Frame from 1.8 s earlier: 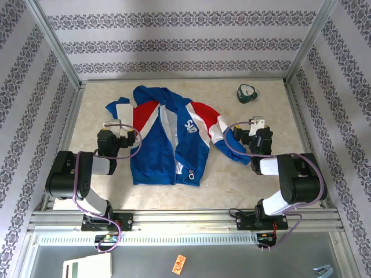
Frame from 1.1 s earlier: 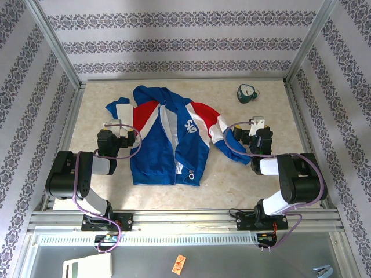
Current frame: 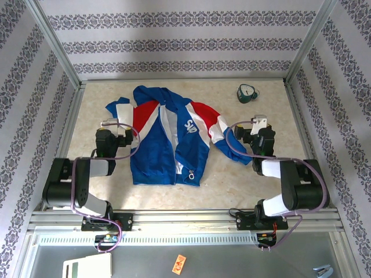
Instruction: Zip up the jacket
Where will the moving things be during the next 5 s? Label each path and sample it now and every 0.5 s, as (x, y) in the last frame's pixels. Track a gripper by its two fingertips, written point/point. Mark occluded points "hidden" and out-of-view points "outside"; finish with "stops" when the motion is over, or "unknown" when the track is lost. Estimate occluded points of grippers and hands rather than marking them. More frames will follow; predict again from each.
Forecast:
blue, red and white jacket: (173, 135) (173, 135) (173, 135) (171, 130) (168, 124) (166, 122) (168, 121) (169, 121) (170, 121) (172, 122) (174, 122)
robot's left gripper: (108, 128)/(128, 128) (114, 130)/(126, 129) (142, 152)/(148, 151) (164, 159)/(167, 158) (152, 149)/(155, 148) (146, 149)/(150, 147) (150, 162)/(160, 162) (156, 171)/(164, 171) (157, 164)/(157, 164) (149, 157)/(149, 157) (153, 162)/(153, 162)
robot's right gripper: (240, 124)/(260, 124) (235, 116)/(250, 117) (199, 149)/(200, 148) (189, 142)/(189, 142) (185, 133)/(185, 133) (182, 132)/(183, 131) (175, 154)/(179, 152) (177, 161)/(181, 160) (180, 160)/(183, 159) (191, 158)/(194, 157) (185, 150)/(193, 148)

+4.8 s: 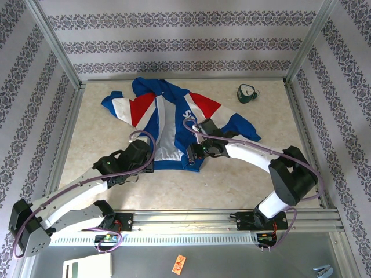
robot's left gripper: (151, 160)/(151, 160) (155, 164)/(155, 164) (157, 165)/(157, 165) (158, 164)/(159, 164) (148, 161)/(160, 161) (152, 158)/(164, 157) (164, 159)/(171, 158) (169, 158)/(176, 157) (168, 155)/(173, 154) (171, 155)/(174, 154) (174, 155)/(174, 155)
robot's right gripper: (190, 154)/(196, 152) (165, 147)/(173, 147) (159, 147)/(167, 148) (159, 154)/(159, 154) (171, 145)/(171, 145) (174, 147)/(174, 147) (173, 148)/(173, 148) stops

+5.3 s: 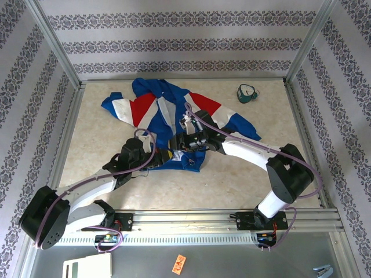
robot's left gripper: (171, 154)/(171, 154) (167, 153)/(167, 153) (157, 151)/(157, 151) (154, 157)/(154, 157) (154, 158)/(154, 158) (154, 158)/(154, 158) (153, 158)/(153, 158) (151, 158)/(151, 158) (149, 159)/(149, 159) stops
robot's right gripper: (169, 146)/(174, 147) (177, 141)/(183, 142) (187, 153)/(194, 154) (185, 153)/(192, 153) (189, 155)/(189, 155) (172, 158)/(173, 158) (167, 159)/(174, 158) (165, 167)/(173, 167) (164, 170)/(173, 169) (166, 169)/(167, 169) (183, 148)/(183, 148)

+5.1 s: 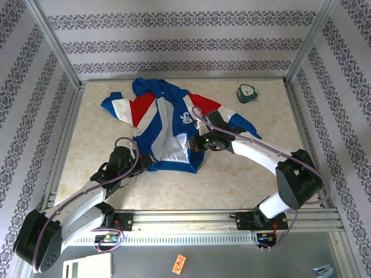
blue, red and white jacket: (174, 123) (176, 123) (183, 126) (189, 128) stops
robot's left gripper: (152, 159)/(152, 159) (179, 151)/(179, 151) (206, 150)/(206, 150) (204, 141)/(204, 141) (205, 138)/(205, 138) (200, 139)/(200, 139) (199, 138)/(199, 138) (196, 138)/(196, 138) (195, 139)/(195, 139) (196, 141)/(196, 141) (194, 142)/(194, 142)
robot's right gripper: (189, 145)/(189, 145) (205, 142)/(205, 142) (214, 139)/(214, 139) (214, 138)/(214, 138) (212, 138)/(212, 138) (209, 144)/(209, 144) (204, 145)/(204, 145) stops

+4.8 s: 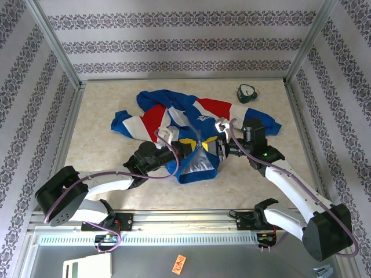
robot's left gripper: (195, 142)/(195, 142) (194, 141)/(194, 141) (193, 139)/(193, 139) (192, 140)/(192, 140) (191, 140)/(191, 140) (190, 142)/(190, 142) (189, 143)/(189, 143) (188, 141)/(188, 141) (187, 142)/(187, 142) (187, 142)/(187, 142) (174, 142)/(174, 142)
robot's right gripper: (203, 144)/(203, 144) (203, 144)/(203, 144) (202, 145)/(202, 145) (202, 145)/(202, 145) (200, 146)/(200, 146) (198, 147)/(198, 147) (198, 148)/(198, 147) (197, 149)/(197, 148) (197, 149)/(197, 149) (196, 148)/(197, 148) (191, 158)/(191, 158)

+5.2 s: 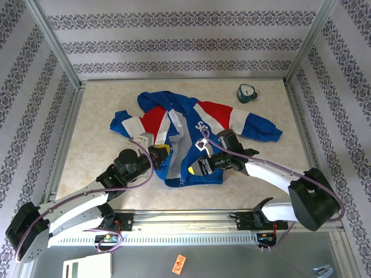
robot's left gripper: (169, 147)/(169, 147) (176, 160)/(176, 160) (178, 161)/(178, 161) (170, 157)/(175, 159) (179, 161)/(182, 161) (179, 162)/(181, 162) (181, 162)/(181, 162) (164, 163)/(164, 163) (160, 166)/(160, 166) stops
robot's right gripper: (189, 170)/(192, 167) (185, 157)/(187, 156) (178, 157)/(179, 157) (178, 152)/(178, 152) (180, 154)/(180, 154) (180, 155)/(180, 155) (180, 154)/(183, 155) (186, 166)/(193, 166) (180, 177)/(188, 177) (183, 177)/(183, 177) (184, 163)/(184, 163)

